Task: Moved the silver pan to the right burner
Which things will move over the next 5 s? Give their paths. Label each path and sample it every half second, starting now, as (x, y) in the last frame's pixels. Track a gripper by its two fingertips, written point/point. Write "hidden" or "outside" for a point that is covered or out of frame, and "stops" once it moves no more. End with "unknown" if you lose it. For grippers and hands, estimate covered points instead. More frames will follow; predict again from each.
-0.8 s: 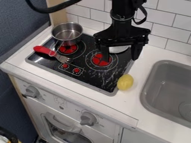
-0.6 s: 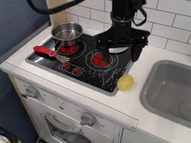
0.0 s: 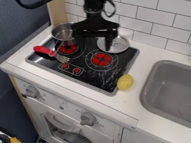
silver pan: (67, 35) (67, 35) (67, 35) (67, 35) (63, 38) (59, 41) (59, 29) (74, 30) (93, 47) (104, 60) (104, 64)
black robot gripper: (81, 50)/(107, 51) (76, 39)/(98, 40) (73, 39)/(91, 41) (69, 39)/(85, 41) (70, 41)/(80, 43) (72, 43)/(76, 44) (74, 33)/(78, 35) (90, 35)/(95, 38) (109, 55)/(113, 58) (117, 70)/(122, 73) (113, 71)/(124, 76)

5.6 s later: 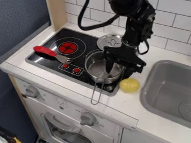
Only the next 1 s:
yellow potato: (130, 85) (128, 82) (129, 83)
black robot gripper: (108, 73)/(125, 79) (105, 57)/(126, 66) (104, 54)/(126, 63)

